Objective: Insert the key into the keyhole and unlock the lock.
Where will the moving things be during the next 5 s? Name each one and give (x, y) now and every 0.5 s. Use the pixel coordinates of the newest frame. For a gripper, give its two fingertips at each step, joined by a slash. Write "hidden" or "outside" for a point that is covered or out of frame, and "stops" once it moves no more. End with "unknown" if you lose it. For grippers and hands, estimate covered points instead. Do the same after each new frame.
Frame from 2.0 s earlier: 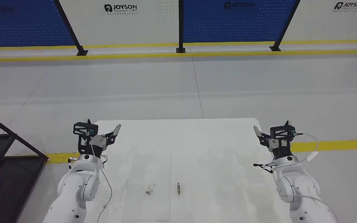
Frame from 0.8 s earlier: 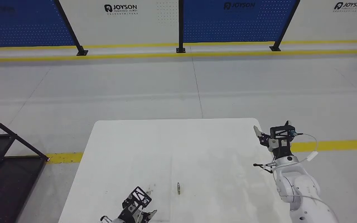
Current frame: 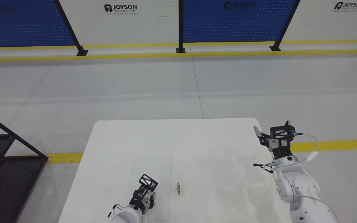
small silver key: hidden hidden hidden (147, 184) (142, 190) (136, 196) stops
brass padlock: (178, 188) (178, 188) (178, 188) (178, 188) (178, 188) (178, 188) (178, 188) (178, 188) (179, 187) (180, 184) (181, 180)
robot's left gripper: (144, 186)/(156, 194) (150, 189)/(151, 190) (148, 187)/(148, 187) (148, 184)/(148, 184) (142, 189)/(142, 189) (133, 195)/(133, 196) stops
robot's right gripper: (253, 128)/(289, 124) (253, 128)/(289, 124) (253, 128)/(289, 124) (253, 128)/(289, 124) (253, 128)/(289, 124) (209, 172)/(235, 151) (177, 215)/(194, 183) (170, 204)/(191, 179) (173, 194)/(183, 182) (176, 186)/(177, 185) (178, 179)/(179, 178)

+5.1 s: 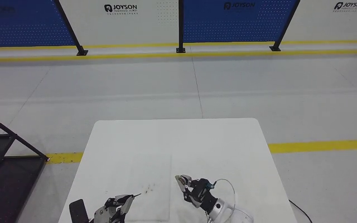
small silver key: (136, 196) (140, 188) (144, 181) (148, 175) (150, 174) (156, 174) (160, 172) (162, 169) stops
brass padlock: (181, 180) (182, 173) (184, 166) (185, 161) (183, 162) (177, 166) stops
robot's left gripper: (133, 195)/(134, 196) (133, 195)/(134, 196) (134, 180)/(134, 181) (145, 172)/(145, 173) (145, 168)/(145, 168) (152, 173)/(152, 173) (157, 170)/(157, 170) (158, 167)/(158, 168) (158, 168)/(158, 169) stops
robot's right gripper: (178, 179)/(179, 178) (181, 176)/(181, 176) (189, 158)/(189, 157) (182, 159)/(182, 158) (181, 159)/(181, 158) (174, 163)/(174, 163) stops

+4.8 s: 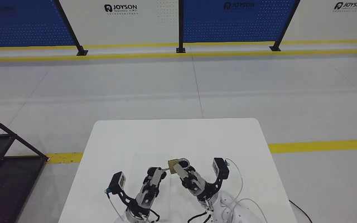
small silver key: (165, 170) (165, 170) (165, 169) (164, 168) (164, 169) (165, 170) (166, 172) (166, 175) (167, 175) (166, 176) (164, 177)
brass padlock: (177, 166) (176, 165) (177, 164) (178, 163) (176, 164) (175, 166) (176, 168) (175, 170) (175, 170) (174, 170) (172, 171)
robot's left gripper: (160, 168)/(160, 168) (161, 168)/(161, 168) (160, 162)/(161, 179) (160, 166)/(159, 176) (160, 168)/(160, 171) (162, 170)/(162, 170) (160, 166)/(160, 180) (161, 169)/(159, 190) (164, 174)/(163, 181) (163, 175)/(162, 183) (162, 177)/(162, 180)
robot's right gripper: (174, 163)/(174, 163) (173, 162)/(173, 162) (173, 162)/(173, 161) (175, 161)/(175, 160) (173, 162)/(173, 161) (171, 164)/(171, 164) (172, 164)/(172, 164) (171, 170)/(171, 169) (172, 167)/(172, 166) (170, 168)/(170, 168) (168, 169)/(168, 169)

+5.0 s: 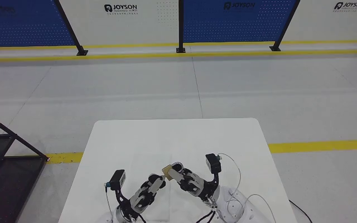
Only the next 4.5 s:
small silver key: (164, 177) (164, 178) (164, 178) (165, 178) (165, 177) (165, 176) (171, 174) (162, 192) (160, 189) (158, 188)
brass padlock: (172, 171) (172, 172) (172, 173) (173, 172) (174, 171) (175, 170) (177, 169) (165, 186) (162, 183) (161, 182)
robot's left gripper: (162, 177)/(162, 180) (162, 177)/(162, 177) (163, 179)/(163, 179) (164, 178)/(164, 179) (164, 178)/(164, 179) (162, 176)/(164, 178) (130, 160)/(149, 185) (114, 164)/(136, 183) (116, 164)/(137, 184) (120, 164)/(141, 185)
robot's right gripper: (168, 169)/(168, 169) (167, 169)/(167, 169) (168, 171)/(168, 170) (168, 173)/(168, 172) (168, 173)/(168, 172) (170, 169)/(170, 169) (173, 168)/(174, 168) (161, 187)/(161, 187) (154, 190)/(161, 183) (153, 196)/(170, 174)

